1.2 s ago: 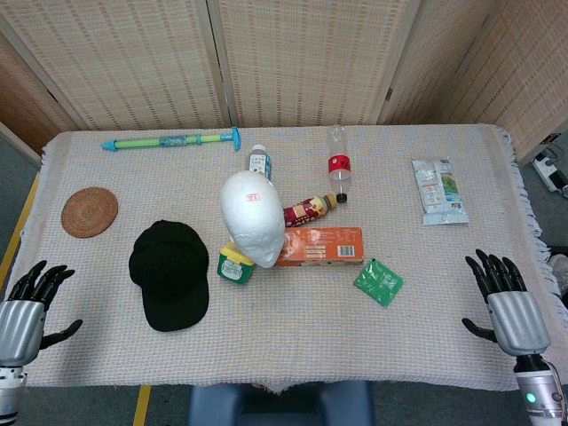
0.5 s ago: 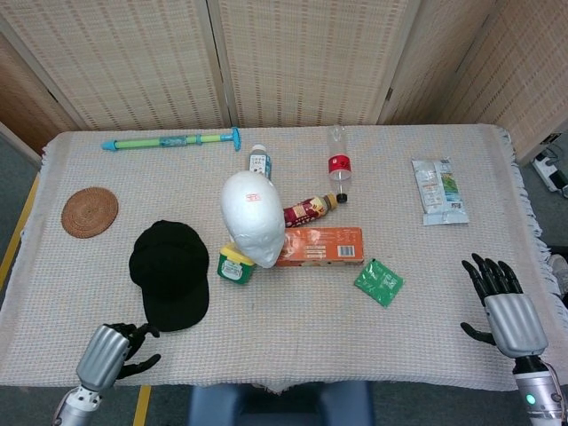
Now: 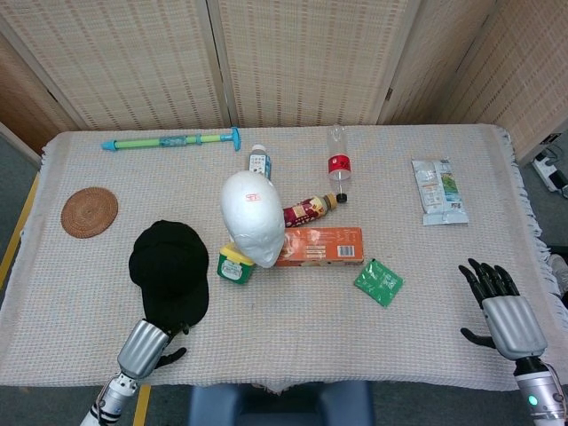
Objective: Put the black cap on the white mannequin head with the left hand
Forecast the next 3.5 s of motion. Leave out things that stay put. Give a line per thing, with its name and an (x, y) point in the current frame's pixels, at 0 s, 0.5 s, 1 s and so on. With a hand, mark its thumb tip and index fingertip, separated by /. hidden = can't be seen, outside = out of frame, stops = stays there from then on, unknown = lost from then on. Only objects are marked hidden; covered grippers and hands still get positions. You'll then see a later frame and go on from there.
black cap: (169, 274) (169, 273) (165, 264) (142, 235) (148, 185) (228, 187) (248, 205) (248, 223)
left hand: (185, 350)/(186, 332) (184, 331)/(186, 315) (166, 316)/(168, 300) (129, 279)/(127, 268) (131, 236)/(127, 225) (209, 237)/(208, 227) (221, 254)/(221, 242) (214, 272)/(211, 257)
right hand: (461, 330)/(460, 266) (463, 331)/(462, 267) (463, 333)/(462, 268) (460, 336)/(457, 271) (461, 336)/(459, 270) (472, 330)/(475, 263) (476, 330)/(480, 261) (477, 330)/(481, 262)

